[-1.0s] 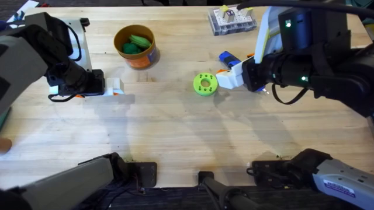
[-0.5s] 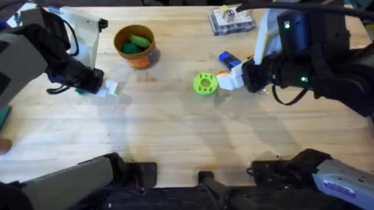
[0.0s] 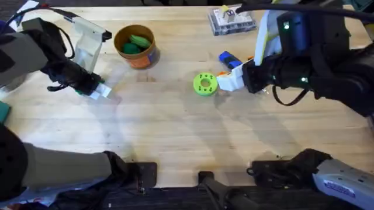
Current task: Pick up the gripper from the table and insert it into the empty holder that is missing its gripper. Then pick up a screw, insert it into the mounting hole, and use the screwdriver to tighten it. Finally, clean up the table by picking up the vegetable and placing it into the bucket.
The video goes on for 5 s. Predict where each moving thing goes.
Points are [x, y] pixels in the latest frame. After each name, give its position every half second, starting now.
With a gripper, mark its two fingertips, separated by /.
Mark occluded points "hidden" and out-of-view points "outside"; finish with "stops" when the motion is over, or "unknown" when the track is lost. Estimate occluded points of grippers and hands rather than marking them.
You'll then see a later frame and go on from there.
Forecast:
dark green toy vegetable: [91, 87] [95, 88] [99, 50] [104, 32] [112, 35] [119, 37] [122, 38] stops
left gripper: [103, 94]/[84, 83] [99, 91]/[91, 85] [106, 55]/[101, 51] [115, 40]/[105, 33] [126, 44]/[104, 33] [136, 47]/[102, 32] [145, 68]/[107, 53] [146, 73]/[109, 58] [146, 73]/[109, 58] [145, 72]/[108, 59] [143, 72]/[107, 61]
right gripper: [219, 74]/[248, 58] [219, 74]/[247, 58] [219, 74]/[248, 58] [221, 72]/[251, 56] [226, 68]/[257, 53] [231, 63]/[262, 50] [236, 60]/[267, 48] [236, 60]/[268, 48] [237, 60]/[270, 49] [246, 61]/[278, 52] [254, 62]/[285, 54]

